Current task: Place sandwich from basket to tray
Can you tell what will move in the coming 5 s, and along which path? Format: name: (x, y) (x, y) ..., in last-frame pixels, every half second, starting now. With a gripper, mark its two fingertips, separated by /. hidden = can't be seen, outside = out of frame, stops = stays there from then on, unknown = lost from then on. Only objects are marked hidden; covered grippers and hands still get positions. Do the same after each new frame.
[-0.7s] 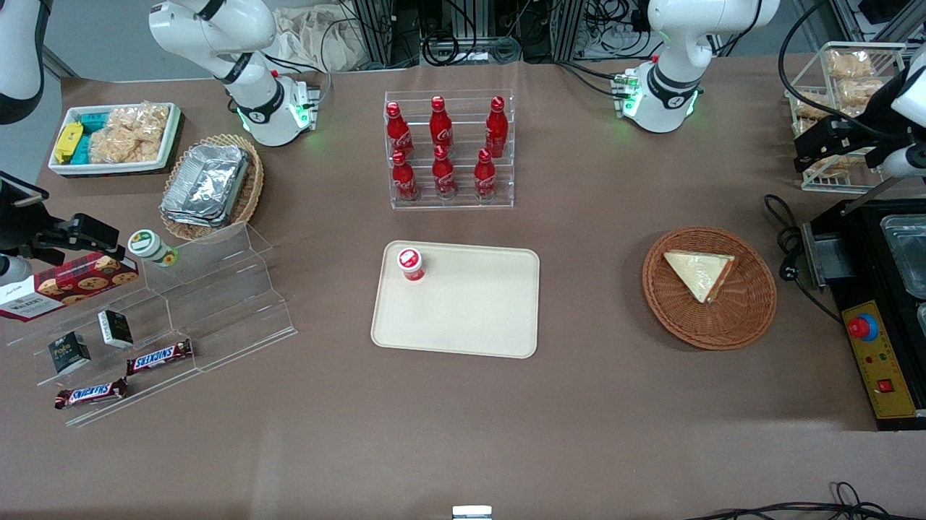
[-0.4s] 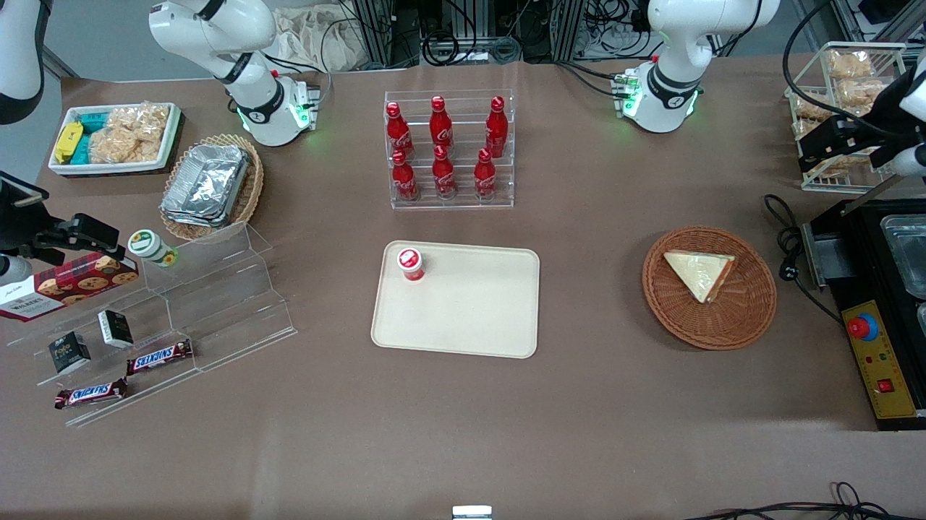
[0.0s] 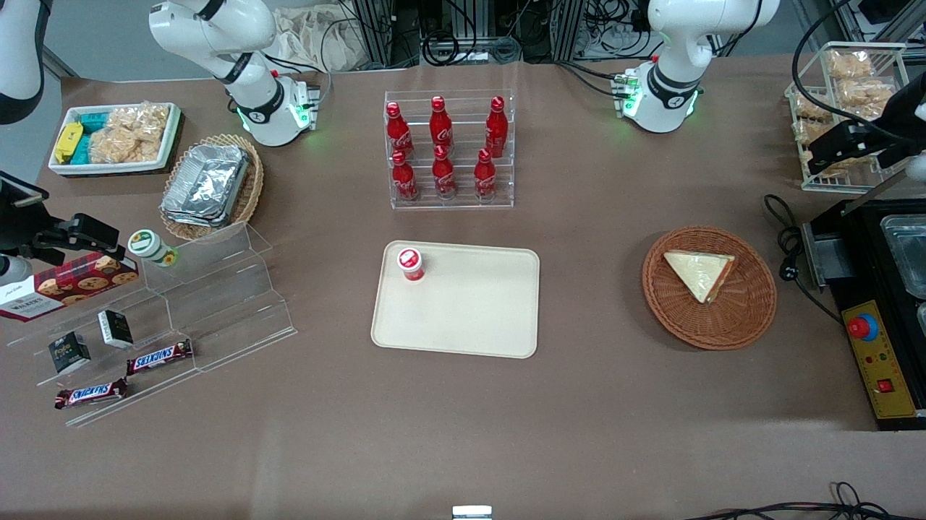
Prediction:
triangular wrapped sandwich: (700, 273) (700, 273) (700, 273) (700, 273) (700, 273) (700, 273) (700, 274) (725, 273) (737, 220) hidden hidden
gripper: (812, 175)/(874, 168) (805, 205)/(862, 197) (758, 259)/(802, 246) (719, 273)/(756, 260) (709, 281)/(743, 267) (701, 282)/(734, 269) (703, 281)/(720, 273) (730, 284)/(736, 281) (763, 227)/(771, 225) (647, 177)/(657, 175) (551, 235)/(560, 234)

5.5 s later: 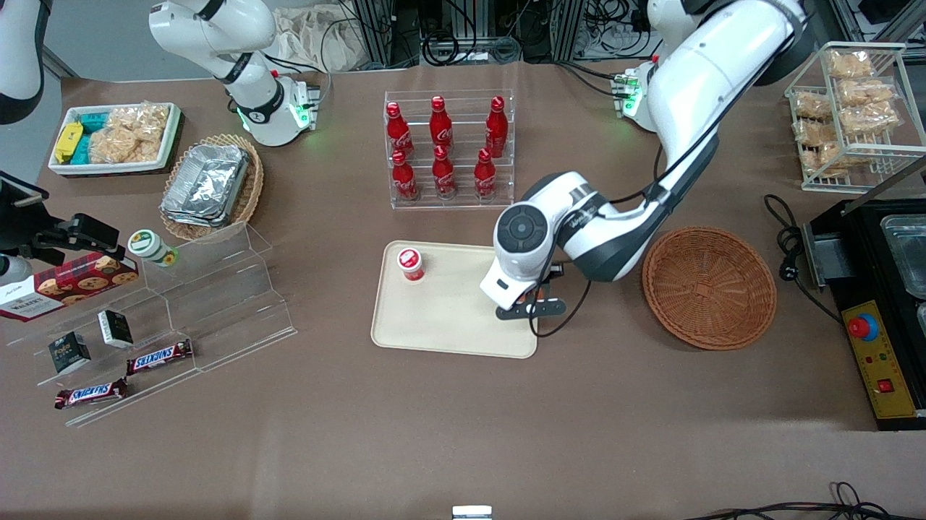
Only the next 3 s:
gripper: (526, 287)/(535, 286) (516, 306)/(526, 304) (500, 317)/(538, 309) (549, 307)/(594, 287) (658, 281)/(709, 259) (758, 241)/(814, 228) (800, 203)/(857, 195)

